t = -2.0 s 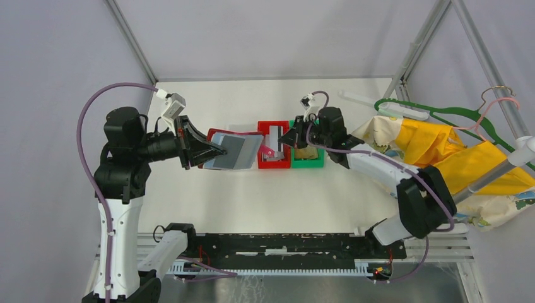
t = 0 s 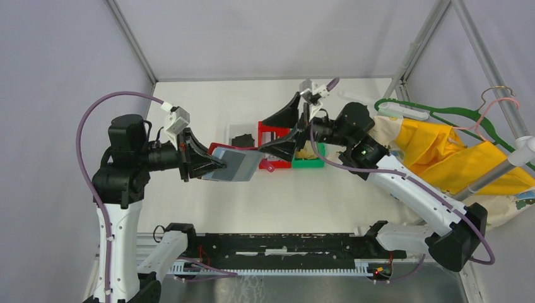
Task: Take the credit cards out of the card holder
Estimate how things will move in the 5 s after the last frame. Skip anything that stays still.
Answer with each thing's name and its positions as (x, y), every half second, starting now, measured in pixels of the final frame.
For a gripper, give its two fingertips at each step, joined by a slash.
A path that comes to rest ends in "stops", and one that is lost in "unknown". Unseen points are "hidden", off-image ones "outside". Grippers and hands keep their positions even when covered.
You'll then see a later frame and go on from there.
robot's left gripper: (226, 161)/(227, 163) (227, 164)/(227, 166) (225, 161)/(226, 163) (221, 156)/(224, 164) (223, 161)/(225, 167) (225, 164)/(226, 168) (225, 165)/(226, 172) (219, 150)/(221, 154) (224, 159)/(225, 160) (225, 160)/(225, 161) (225, 166)/(225, 167)
robot's right gripper: (259, 147)/(262, 123) (249, 168)/(247, 150) (243, 156)/(243, 156) (239, 154)/(239, 154) (239, 154)/(239, 154) (240, 154)/(240, 154) (240, 154)/(240, 154) (239, 153)/(239, 153) (239, 154)/(239, 154) (254, 150)/(257, 138) (249, 159)/(244, 132)

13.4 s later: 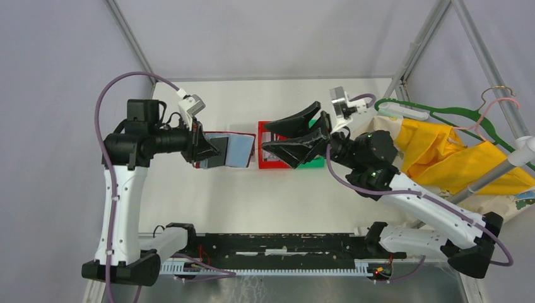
black credit card: (217, 152) (218, 153) (219, 154) (221, 155) (222, 155) (222, 155) (224, 155) (227, 156) stops
robot's right gripper: (260, 142)/(262, 124) (233, 166)/(233, 159) (228, 165)/(228, 160) (222, 164)/(221, 163) (226, 163)/(225, 163) (230, 165)/(227, 161) (226, 161)/(226, 161) (233, 162)/(233, 162) (237, 164)/(234, 160) (233, 159)/(232, 158) (238, 159)/(238, 159)

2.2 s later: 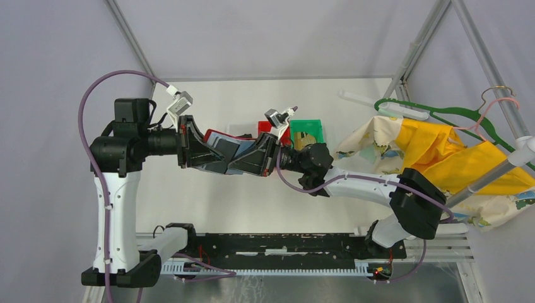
black credit card: (222, 156) (222, 155) (225, 155) (229, 156) (229, 155) (230, 154) (232, 155) (236, 155) (238, 153) (240, 151) (265, 139)
robot's right gripper: (228, 163)/(227, 162) (228, 163)/(227, 161) (229, 161)/(229, 161) (235, 162)/(235, 162) (236, 162)/(234, 158) (234, 158)/(234, 158) (239, 158)/(239, 158) (241, 158)/(241, 158) (243, 158)/(240, 154) (239, 154)/(239, 154) (265, 146)/(265, 146)

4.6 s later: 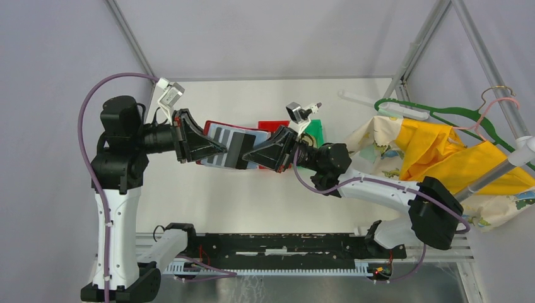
red card holder with clear sleeves: (235, 146) (231, 145) (229, 145) (231, 152) (230, 155) (230, 156) (231, 158) (230, 161) stops
black credit card: (240, 151) (275, 135) (263, 140) (251, 136) (246, 138) stops
robot's left gripper: (227, 147)/(227, 149) (224, 146)/(225, 147) (223, 146)/(224, 148) (223, 153)/(223, 155) (222, 155)/(223, 157) (221, 157)/(222, 159) (221, 158)/(222, 161) stops
robot's right gripper: (242, 154)/(242, 154) (277, 139)/(277, 139) (263, 143)/(263, 143) (244, 145)/(244, 145) (244, 148)/(244, 148) (240, 138)/(247, 137) (280, 94)/(293, 85) (260, 140)/(260, 118) (240, 162)/(240, 152) (239, 167)/(238, 157) (240, 163)/(239, 161)

